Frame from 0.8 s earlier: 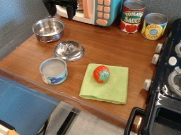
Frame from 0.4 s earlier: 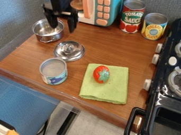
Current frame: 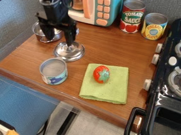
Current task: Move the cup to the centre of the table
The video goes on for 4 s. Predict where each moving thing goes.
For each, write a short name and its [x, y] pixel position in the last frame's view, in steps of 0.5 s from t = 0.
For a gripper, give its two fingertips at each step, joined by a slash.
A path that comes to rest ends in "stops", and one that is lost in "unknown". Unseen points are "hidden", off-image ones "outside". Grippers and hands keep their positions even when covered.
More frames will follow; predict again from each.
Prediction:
open tuna can: [53, 71] [53, 71] [53, 71] [52, 70] [55, 58] [81, 44] [108, 41] [117, 43] [116, 44]
black robot gripper: [50, 40]/[70, 46] [50, 56]/[66, 63] [51, 72]/[63, 79] [55, 71]/[61, 75] [59, 57]/[63, 59] [85, 42]/[89, 44] [113, 40]/[117, 42] [124, 43]/[128, 45] [123, 41]/[131, 43]

